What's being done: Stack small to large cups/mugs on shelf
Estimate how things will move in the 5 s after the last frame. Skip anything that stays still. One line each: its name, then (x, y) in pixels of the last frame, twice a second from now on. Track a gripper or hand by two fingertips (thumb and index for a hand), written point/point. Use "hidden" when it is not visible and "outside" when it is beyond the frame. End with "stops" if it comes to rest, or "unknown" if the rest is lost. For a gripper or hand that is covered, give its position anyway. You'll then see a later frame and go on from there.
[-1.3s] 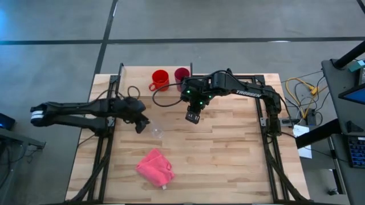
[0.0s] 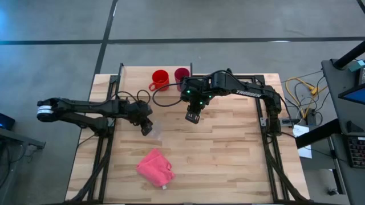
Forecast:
clear plastic cup: (154, 129) (148, 118) (143, 107) (137, 96) (137, 86) (138, 81) (138, 81) (139, 82) stops
robot's left gripper: (155, 124)/(155, 124) (154, 118)/(154, 118) (143, 106)/(143, 106) (133, 87)/(133, 87) (129, 77)/(129, 77) (130, 73)/(130, 73) (132, 74)/(132, 74) (132, 74)/(132, 74) (134, 75)/(134, 75) stops

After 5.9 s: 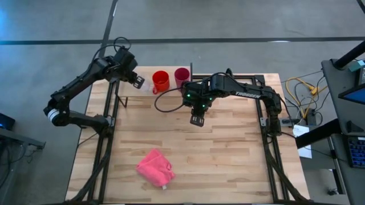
robot's left gripper: (136, 76)/(137, 76) (133, 73)/(135, 74) (133, 72)/(135, 74) (129, 69)/(130, 70) (121, 67)/(121, 67) (117, 64)/(117, 64) (112, 63)/(112, 63) stops
robot's right gripper: (193, 116)/(194, 114) (193, 116)/(193, 114) (193, 116)/(193, 114) (187, 114)/(188, 113) (159, 111)/(159, 111) (146, 103)/(146, 103) (147, 96)/(147, 96) (148, 92)/(148, 92) (149, 88)/(149, 88) (148, 85)/(148, 85) (145, 86)/(145, 86)

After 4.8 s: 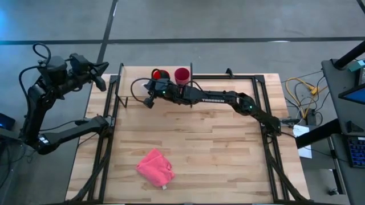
robot's left gripper: (112, 62)/(112, 62) (112, 62)/(112, 62) (112, 62)/(112, 62) (101, 64)/(101, 64) (103, 73)/(103, 73) (120, 74)/(120, 74) (121, 78)/(121, 78) (128, 77)/(128, 77) (134, 81)/(134, 81) (137, 86)/(137, 86) (139, 87)/(139, 87)
robot's right gripper: (145, 86)/(145, 86) (143, 81)/(143, 81) (145, 84)/(145, 84) (176, 71)/(176, 71) (192, 75)/(192, 75) (201, 76)/(201, 76) (209, 88)/(209, 88) (214, 91)/(214, 91) (224, 89)/(224, 89) stops

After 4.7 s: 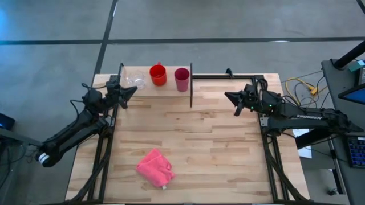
robot's left gripper: (138, 87)/(138, 87) (142, 88)/(142, 88) (149, 97)/(149, 97) (141, 100)/(141, 100) (136, 105)/(136, 105) (135, 101)/(135, 101) (140, 103)/(140, 103) stops
robot's right gripper: (224, 93)/(224, 93) (225, 90)/(225, 90) (225, 90)/(225, 90) (225, 90)/(225, 90) (225, 90)/(225, 90) (225, 90)/(225, 90) (225, 90)/(225, 90) (224, 93)/(224, 93) (227, 100)/(227, 100) (231, 105)/(231, 105) (233, 107)/(233, 107)

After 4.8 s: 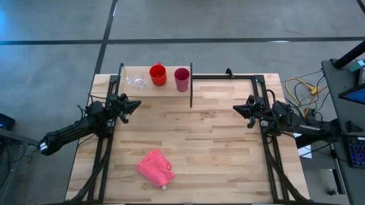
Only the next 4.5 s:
hand on the right: outside outside outside outside outside outside outside (39, 146)/(40, 153) (56, 101)/(59, 107) (77, 44)/(83, 50)

